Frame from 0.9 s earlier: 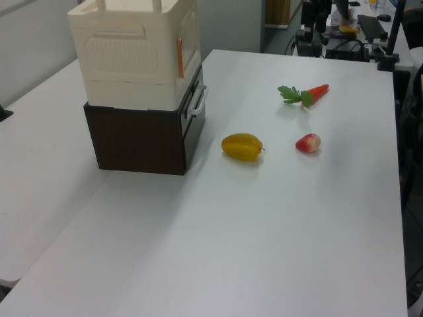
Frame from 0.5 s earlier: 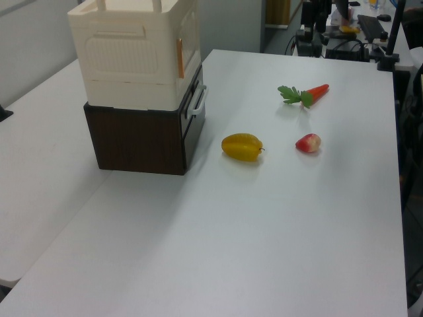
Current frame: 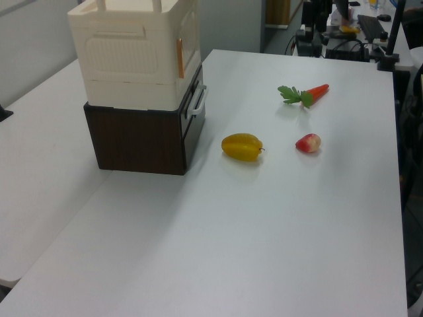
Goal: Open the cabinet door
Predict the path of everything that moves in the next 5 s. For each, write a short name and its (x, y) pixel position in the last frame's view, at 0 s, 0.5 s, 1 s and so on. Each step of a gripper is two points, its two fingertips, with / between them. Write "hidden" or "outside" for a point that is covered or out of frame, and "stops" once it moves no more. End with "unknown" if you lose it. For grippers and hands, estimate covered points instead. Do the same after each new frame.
gripper: (322, 32)/(310, 40) (324, 31)/(311, 39) (324, 31)/(311, 39) (323, 32)/(310, 40) (319, 32)/(306, 40) (295, 39)/(282, 44) (241, 49)/(229, 57) (214, 52)/(203, 61) (203, 55)/(192, 64) (189, 64)/(180, 71) (181, 68)/(179, 70)

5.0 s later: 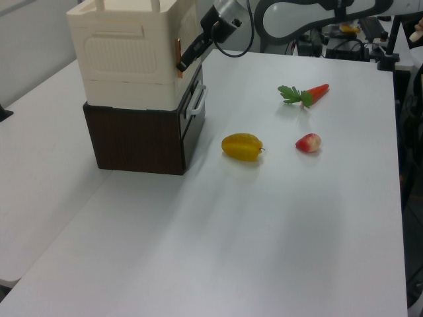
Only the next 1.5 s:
cream cabinet door with orange handle: (186, 43) (188, 43) (201, 42) (228, 36)
gripper: (181, 68)/(179, 70) (183, 68)/(181, 70) (209, 65)/(207, 67) (276, 45)/(269, 50)

